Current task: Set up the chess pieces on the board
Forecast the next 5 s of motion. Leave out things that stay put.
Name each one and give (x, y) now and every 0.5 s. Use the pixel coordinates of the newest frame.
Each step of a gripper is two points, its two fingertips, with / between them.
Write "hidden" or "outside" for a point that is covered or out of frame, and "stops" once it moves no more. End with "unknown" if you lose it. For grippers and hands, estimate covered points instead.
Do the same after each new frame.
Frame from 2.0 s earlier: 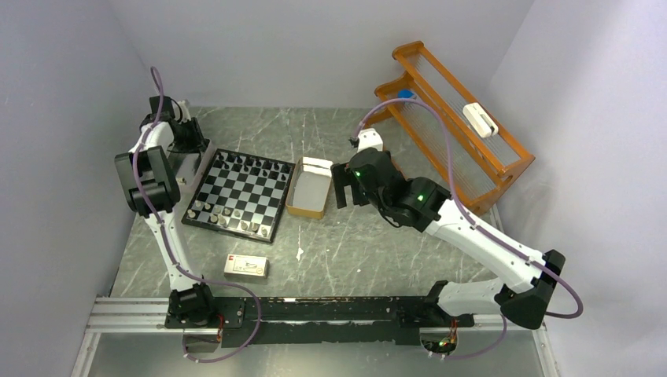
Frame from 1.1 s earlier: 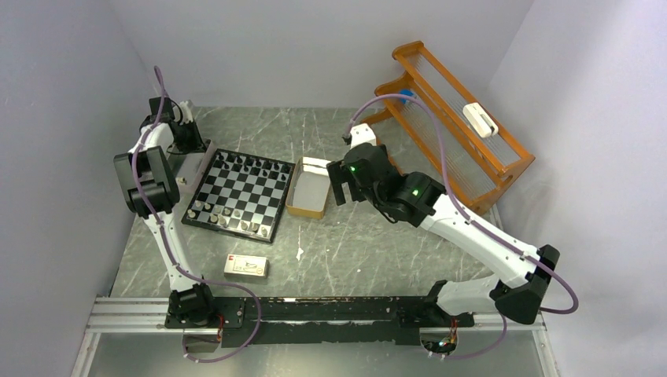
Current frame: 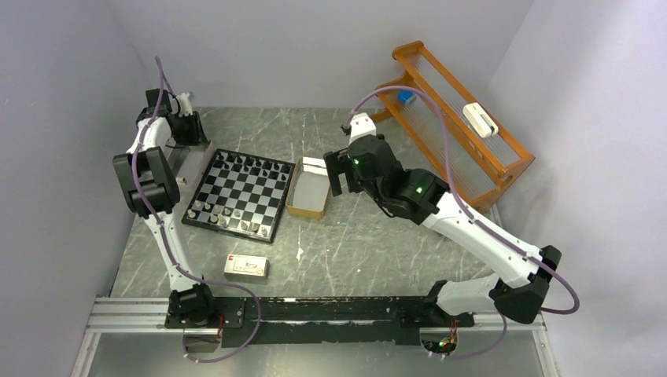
white chess piece: hidden hidden hidden hidden hidden hidden (207, 117) (241, 135) (278, 158) hidden hidden
robot's left gripper: (203, 143)/(210, 142) (206, 151)/(212, 151) (207, 151)/(210, 151) (207, 151)/(208, 151) (205, 154)/(206, 154) (199, 138)/(200, 138) (207, 119)/(208, 119) (241, 140)/(241, 139) (278, 165)/(278, 165) (290, 179)/(290, 179) (292, 184)/(292, 184)
robot's right gripper: (332, 175)/(364, 163) (329, 172)/(361, 160) (329, 170)/(361, 157) (329, 169)/(362, 156) (329, 168)/(361, 155) (325, 165)/(357, 154) (304, 166)/(335, 156) (296, 143)/(321, 120) (299, 168)/(302, 147) (294, 183)/(290, 163) (294, 185)/(289, 170)

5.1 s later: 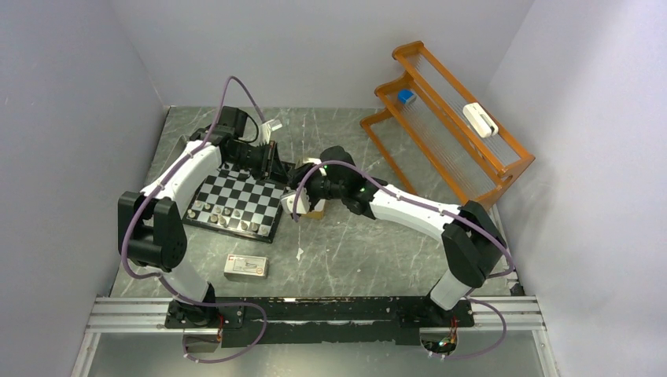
white chess piece: hidden hidden hidden (273, 182) (267, 173) hidden hidden hidden (252, 184) hidden hidden
robot's left gripper: (292, 184)/(292, 184) (291, 186)/(291, 186) (277, 165)/(287, 166) (253, 147)/(266, 149) (258, 160)/(269, 163) (262, 164)/(272, 167) (265, 166)/(270, 168) (263, 171)/(264, 172) (240, 189)/(242, 189) (229, 202)/(231, 202) (228, 212)/(229, 211)
robot's right gripper: (292, 187)/(288, 174) (289, 183)/(288, 181) (283, 188)/(284, 184) (271, 185)/(272, 182) (264, 176)/(266, 173) (262, 176)/(264, 173) (263, 175)/(265, 172) (261, 181)/(267, 174) (284, 198)/(300, 174) (315, 204)/(332, 176) (327, 209)/(344, 178)

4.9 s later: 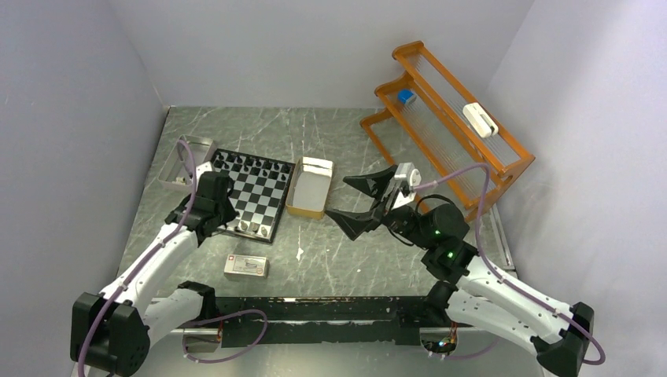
robot's left gripper: (228, 211)/(229, 211) (228, 217)/(230, 216) (230, 215)/(231, 214) (230, 216)/(232, 215) (225, 210)/(234, 206) (209, 171)/(221, 166) (192, 153)/(204, 150) (199, 164)/(208, 162) (199, 168)/(206, 167) (198, 161)/(198, 161) (190, 151)/(190, 151)

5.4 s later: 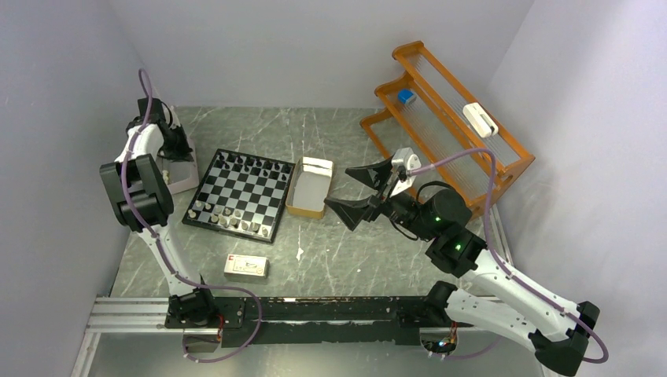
robot's left gripper: (193, 160)/(193, 160) (204, 166)/(204, 166) (194, 159)/(204, 158) (181, 144)/(188, 143) (177, 167)/(185, 166) (172, 171)/(180, 169) (174, 174)/(181, 173) (170, 172)/(179, 171) (173, 173)/(181, 173) (182, 172)/(188, 171) (181, 168)/(190, 167)

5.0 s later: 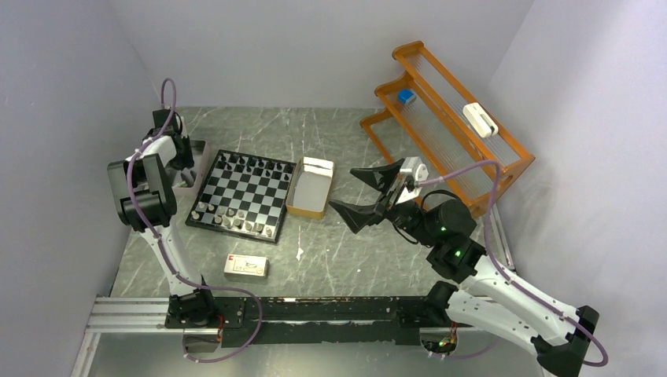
robot's left gripper: (182, 168)/(190, 167) (180, 167)/(189, 166) (187, 165)/(187, 165) (189, 164)/(195, 162) (185, 148)/(195, 146) (191, 150)/(197, 149) (192, 151)/(196, 150) (185, 137)/(188, 136) (208, 127)/(211, 126) (248, 130)/(250, 129) (297, 165)/(298, 165)
robot's right gripper: (330, 199)/(350, 169) (328, 199)/(348, 170) (327, 200)/(347, 172) (329, 201)/(349, 173) (325, 198)/(346, 171) (321, 197)/(342, 171) (322, 197)/(342, 171) (326, 193)/(347, 171) (318, 173)/(340, 165) (286, 163)/(305, 150) (300, 193)/(315, 160)

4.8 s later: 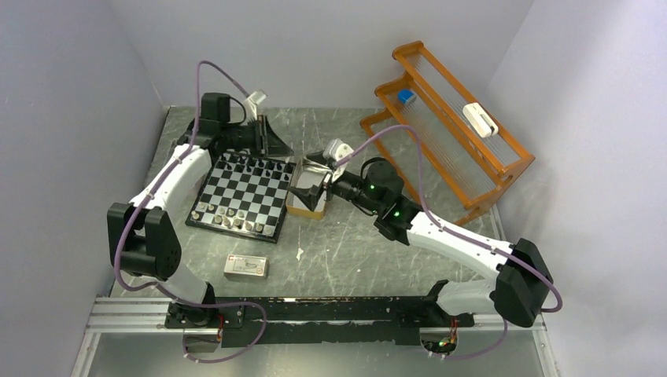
robot's left gripper: (290, 152)/(291, 152) (305, 183)/(306, 184) (312, 197)/(313, 198) (320, 202)/(320, 203) (322, 205)/(322, 205) (322, 207)/(322, 207) (321, 204)/(322, 205) (322, 204)/(323, 204) (323, 202)/(323, 202) stops
robot's right gripper: (288, 186)/(306, 156) (323, 195)/(328, 168) (319, 207)/(314, 179) (317, 210)/(312, 187) (320, 215)/(314, 193) (321, 215)/(316, 198) (322, 216)/(316, 199) (320, 208)/(319, 201) (321, 205)/(320, 201) stops

